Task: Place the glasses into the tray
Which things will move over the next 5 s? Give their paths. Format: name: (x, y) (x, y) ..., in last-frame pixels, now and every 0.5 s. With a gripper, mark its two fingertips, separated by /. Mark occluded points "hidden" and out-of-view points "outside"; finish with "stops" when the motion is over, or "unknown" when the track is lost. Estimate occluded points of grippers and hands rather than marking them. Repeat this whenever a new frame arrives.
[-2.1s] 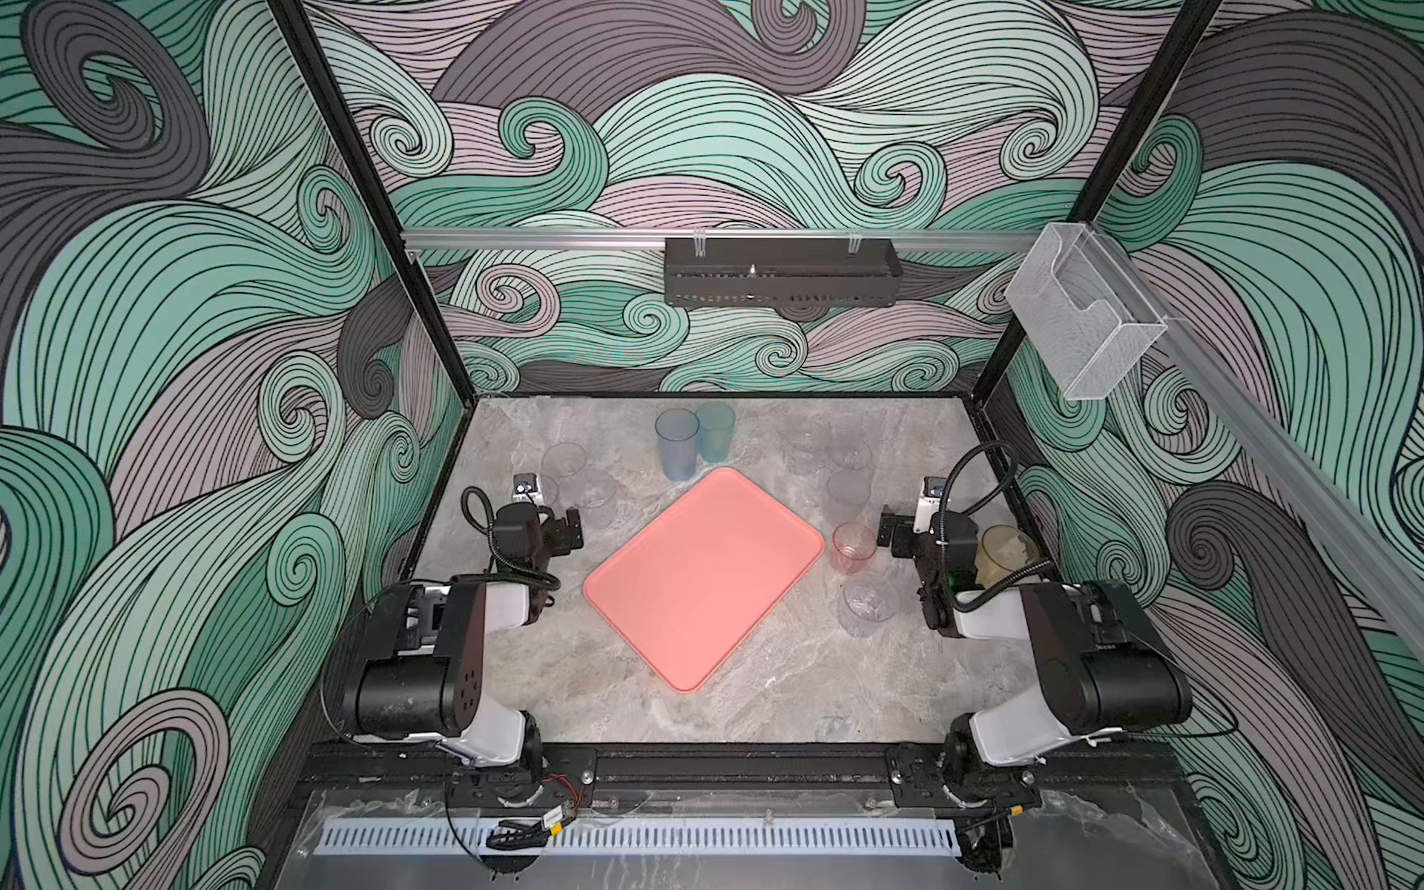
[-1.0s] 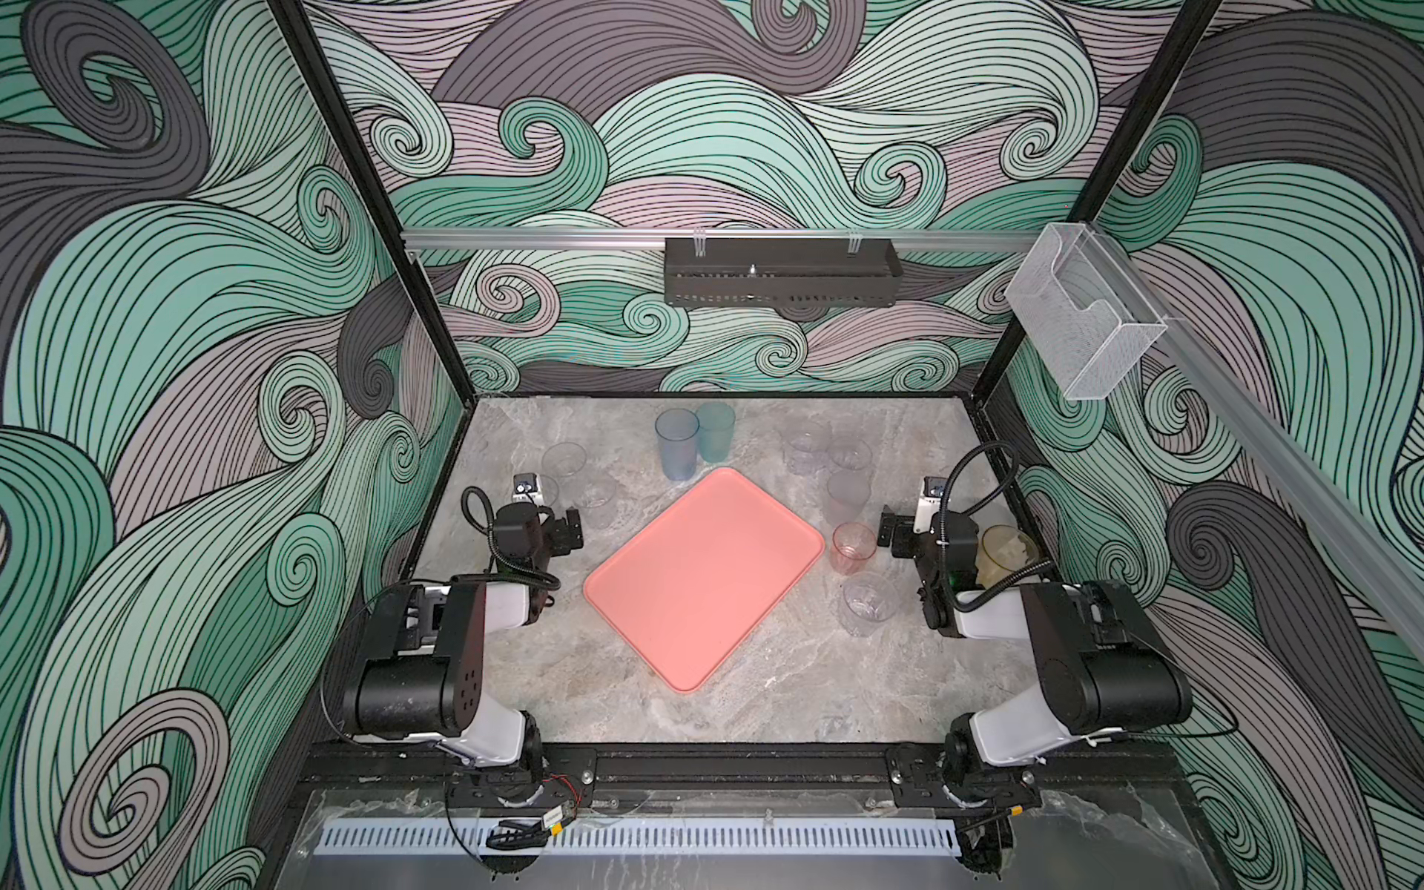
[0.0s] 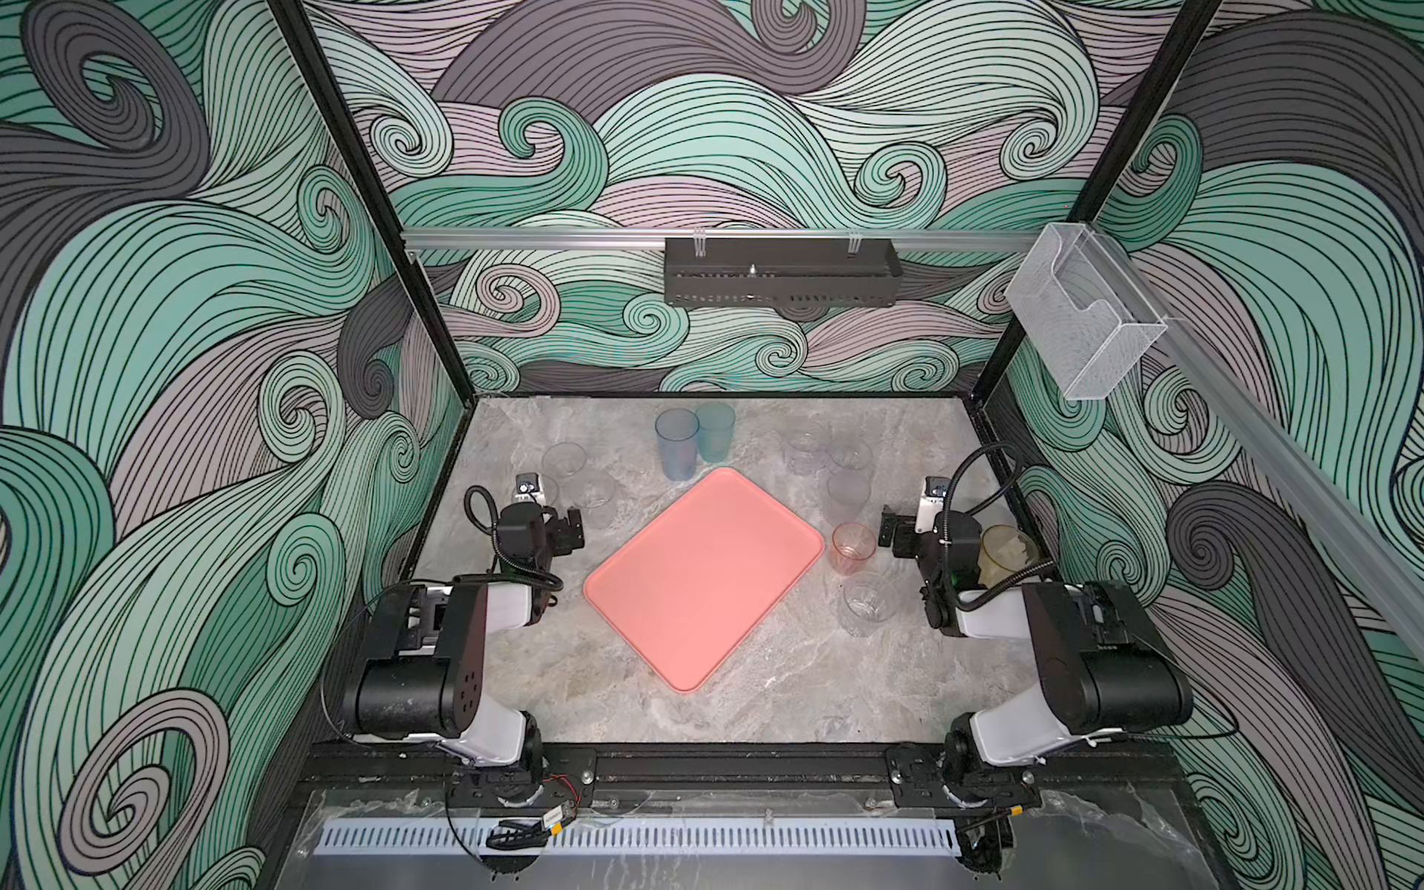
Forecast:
robot's left gripper: (520, 517)/(572, 510) (507, 499)/(563, 491) (494, 487)/(552, 472) (523, 469)/(571, 444) (594, 519)/(633, 507) (590, 608)/(627, 590) (596, 632)/(640, 609) (609, 643)/(648, 617) (616, 642)/(640, 624) stops
robot's right gripper: (885, 508)/(938, 511) (897, 474)/(955, 477) (909, 452)/(968, 468) (871, 465)/(912, 484) (801, 567)/(842, 559) (764, 580)/(793, 568) (739, 506)/(779, 500) (734, 495)/(772, 493) (741, 511)/(775, 509) (744, 482)/(781, 479) (756, 506)/(778, 506)

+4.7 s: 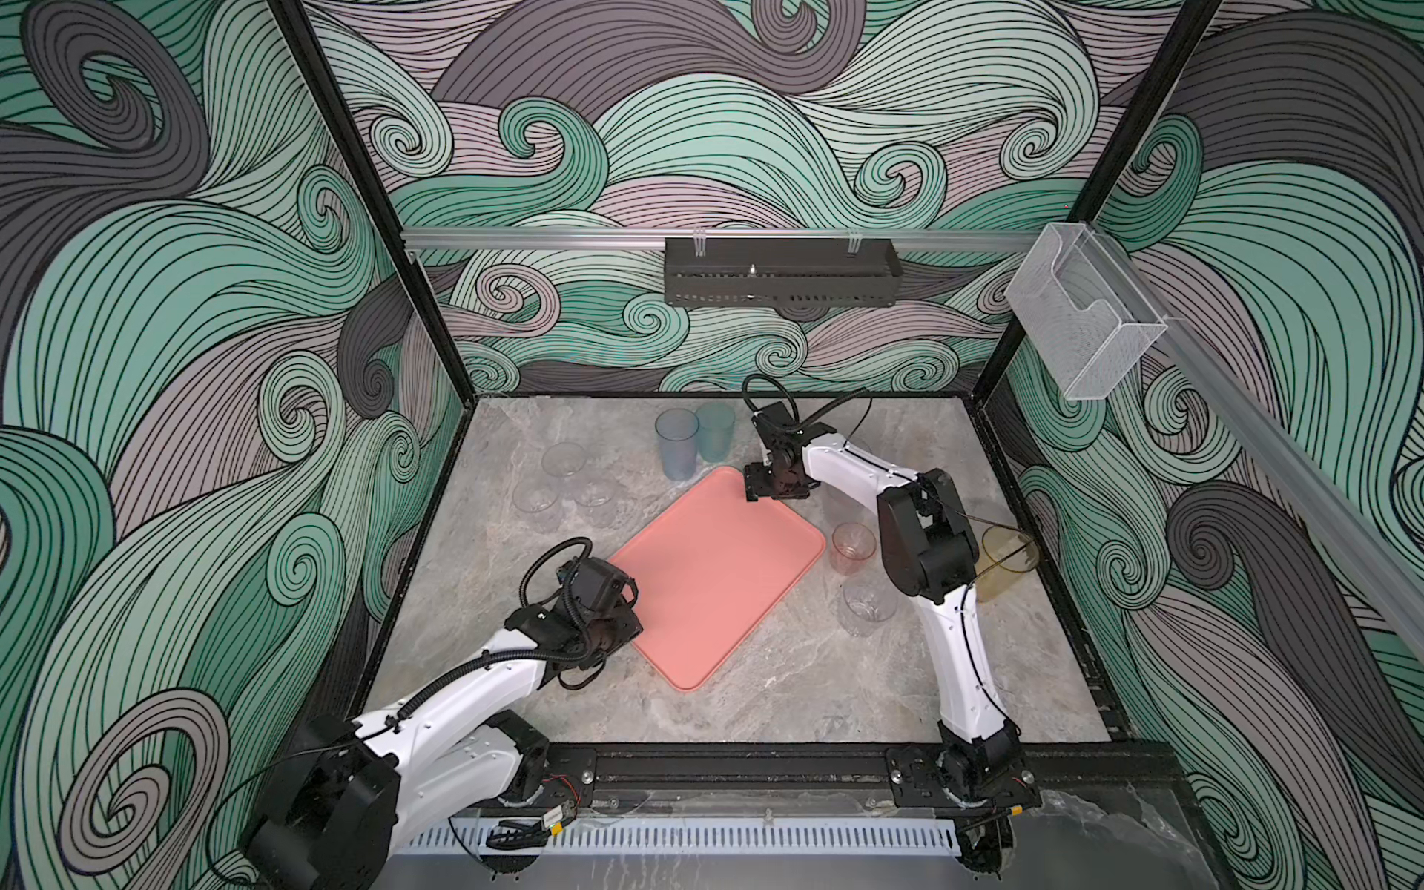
robot's left gripper: (613, 638)/(637, 620) (602, 635)/(624, 617) (573, 609)/(595, 590) (587, 575)/(610, 558) (602, 558)/(627, 543) (597, 551)/(627, 531) (582, 487)/(622, 476) (631, 425)/(664, 418) (642, 422)/(665, 417) (655, 423)/(665, 422) (659, 426)/(660, 426)
robot's right gripper: (749, 494)/(782, 492) (760, 519)/(782, 519) (758, 550)/(782, 549) (773, 572)/(801, 570) (779, 585)/(815, 579) (756, 541)/(794, 534) (731, 500)/(768, 500) (730, 512)/(765, 511) (732, 518)/(767, 517) stops

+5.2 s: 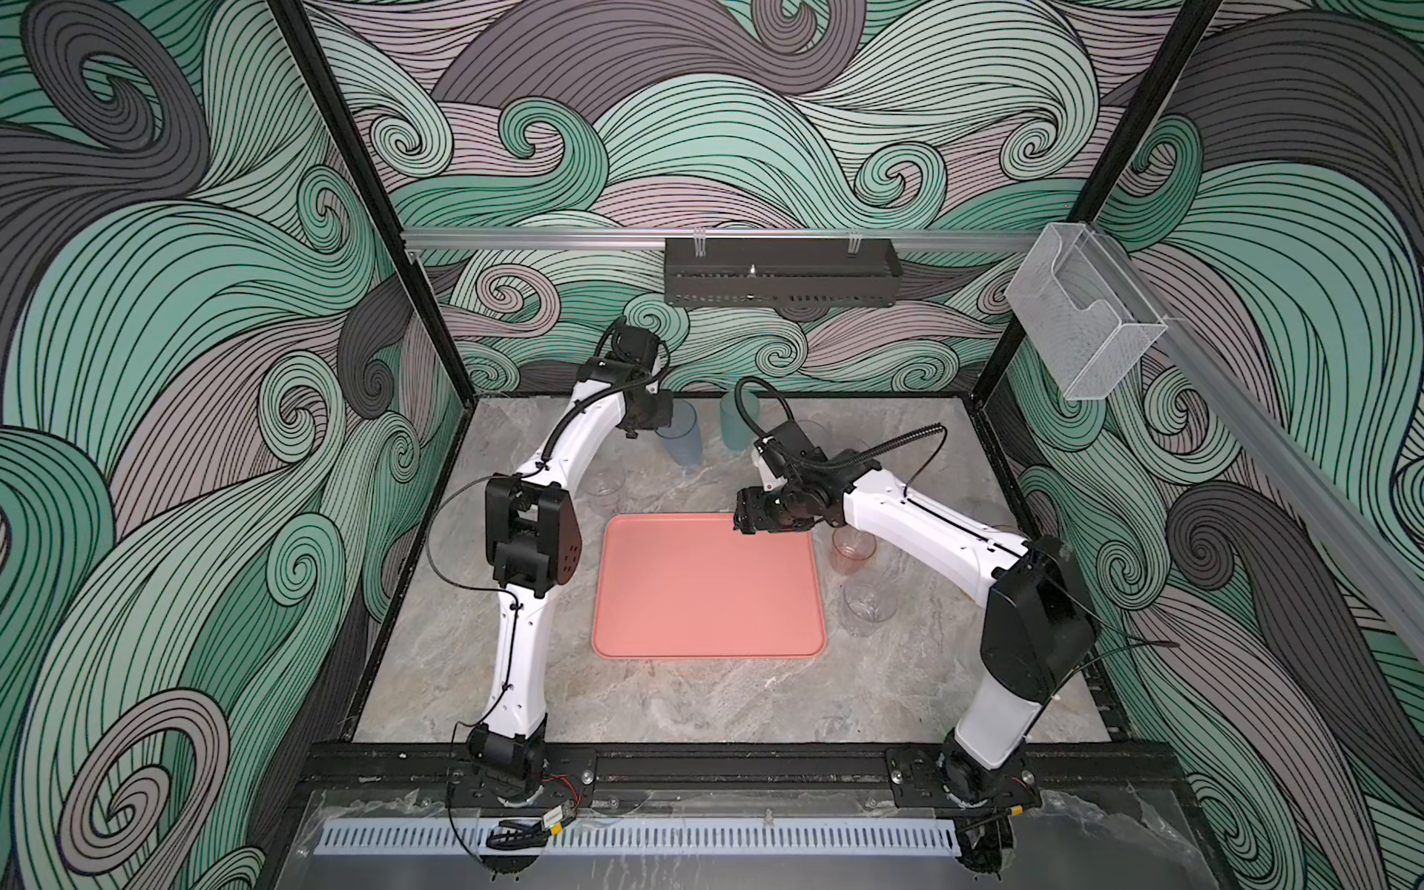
blue glass: (679, 432) (654, 425) (625, 543) (621, 547) (619, 538) (620, 524) (621, 515) stops
robot's left gripper: (657, 420)/(658, 420) (628, 413)/(629, 413) (603, 520)/(604, 521) (597, 527)/(598, 527) (595, 516)/(596, 516) (595, 507)/(596, 507) (593, 502)/(598, 502) (588, 500)/(604, 500) (588, 479)/(605, 478) (625, 477)/(642, 477) (722, 515)/(737, 522)
robot's right gripper: (737, 520)/(771, 519) (741, 512)/(775, 511) (699, 586)/(731, 571) (654, 584)/(684, 562) (628, 562)/(658, 543) (627, 550)/(657, 534) (627, 542)/(657, 527) (631, 542)/(661, 528) (647, 539)/(681, 525) (750, 509)/(789, 496) (873, 501)/(915, 507)

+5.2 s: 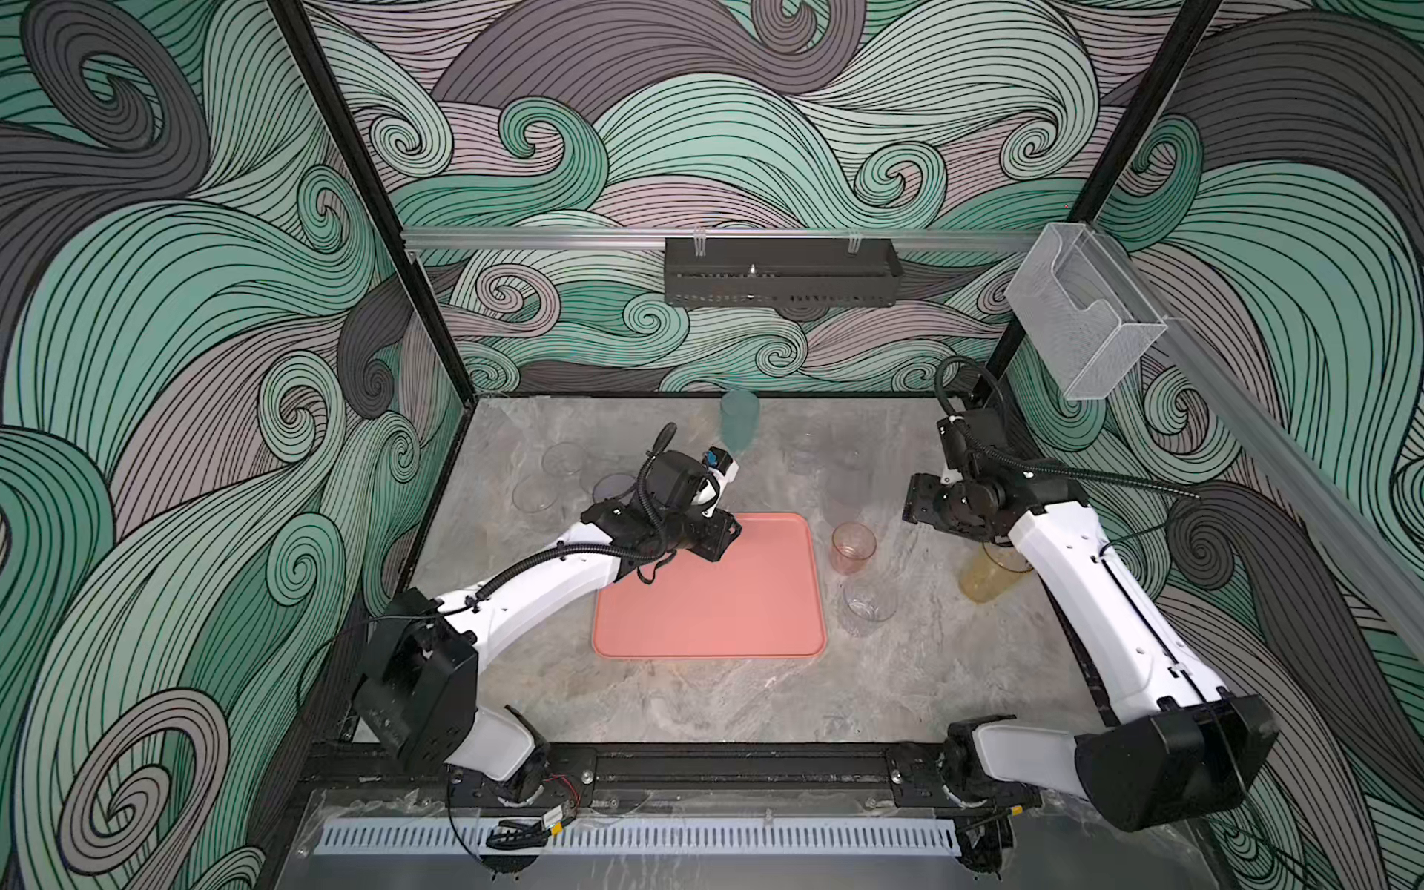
amber glass: (997, 563) (997, 563) (997, 563) (996, 562) (987, 547) (966, 501) hidden hidden (659, 574) stops
robot's left gripper: (725, 524)/(740, 531) (716, 531)/(731, 538) (708, 528)/(724, 535) (705, 526)/(720, 532) (699, 524)/(716, 530) (692, 503)/(709, 509) (611, 517)/(630, 520) (560, 556)/(579, 551) (560, 567)/(577, 560) (564, 559)/(582, 552) (590, 552)/(616, 546)
robot's right gripper: (908, 507)/(952, 519) (950, 525)/(990, 543) (958, 522)/(992, 538) (967, 531)/(981, 537) (965, 528)/(968, 529) (931, 465)/(934, 465) (787, 498)/(790, 498) (676, 579)/(679, 577) (632, 577)/(639, 573) (620, 562)/(644, 548) (712, 601)/(735, 589)

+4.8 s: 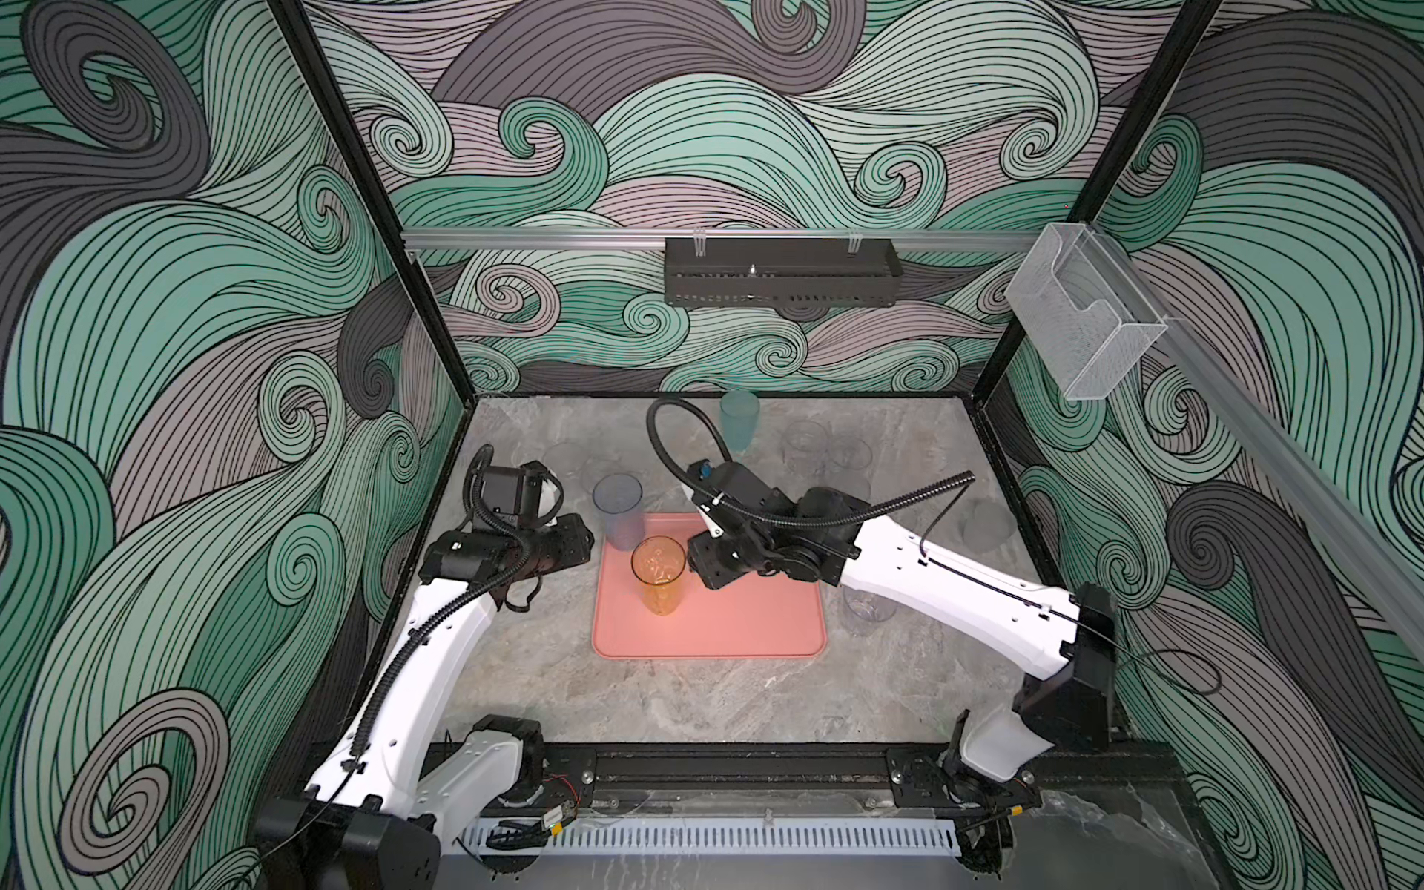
amber glass: (659, 574) (655, 573) (636, 565) (618, 554) stops
robot's left gripper: (571, 546)/(594, 539) (598, 555)/(624, 550) (584, 541)/(612, 537) (575, 529)/(604, 526) (577, 528)/(606, 524) (633, 491)/(661, 494) (688, 477)/(713, 482) (697, 490)/(721, 496) (697, 492)/(721, 498) (700, 494)/(723, 499) (693, 465)/(718, 471)
robot's right gripper: (689, 560)/(714, 548) (691, 608)/(713, 597) (652, 594)/(674, 584) (637, 580)/(659, 573) (649, 574)/(671, 566) (721, 486)/(745, 482) (766, 419)/(787, 423) (754, 408)/(773, 413) (754, 409)/(767, 413) (759, 424)/(762, 424) (763, 420)/(764, 420)

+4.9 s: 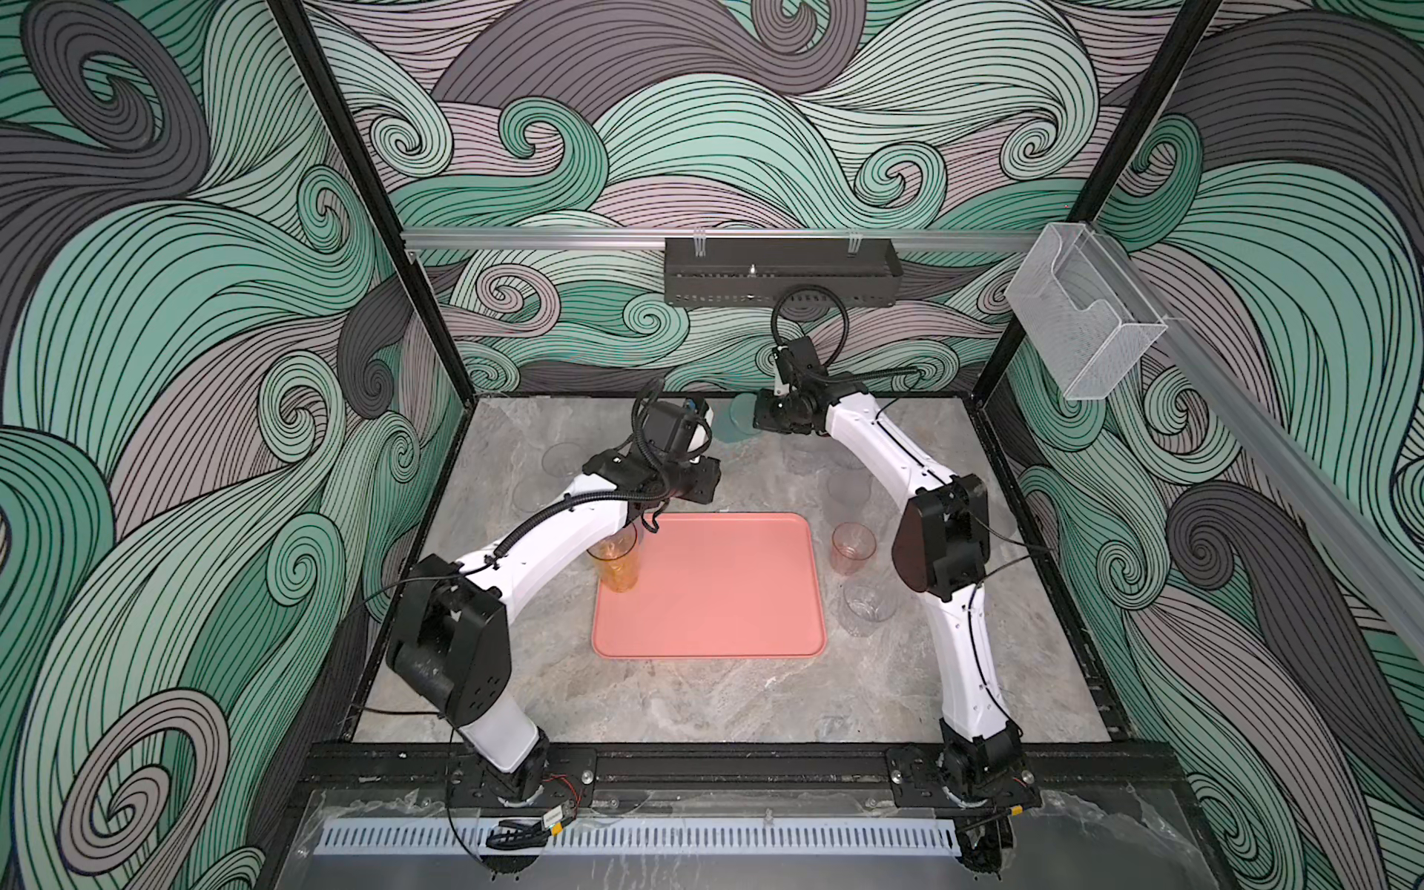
teal glass: (736, 418) (737, 462) (722, 541) (687, 597) (649, 613) (635, 611) (620, 609) stops
robot's left gripper: (695, 471)/(720, 476) (659, 454)/(688, 462) (588, 480)/(636, 489) (547, 501)/(595, 502) (539, 507)/(587, 508) (535, 507)/(583, 508) (519, 505)/(568, 504) (515, 505)/(565, 503) (539, 483)/(588, 486) (595, 478)/(639, 486) (638, 498)/(677, 509)
robot's right gripper: (762, 418)/(764, 419) (765, 460)/(766, 460) (755, 540)/(757, 540) (701, 586)/(703, 584) (663, 600)/(665, 598) (647, 599)/(653, 595) (632, 593)/(636, 591) (623, 597)/(637, 588) (627, 576)/(648, 564) (709, 539)/(730, 533) (758, 540)/(774, 537)

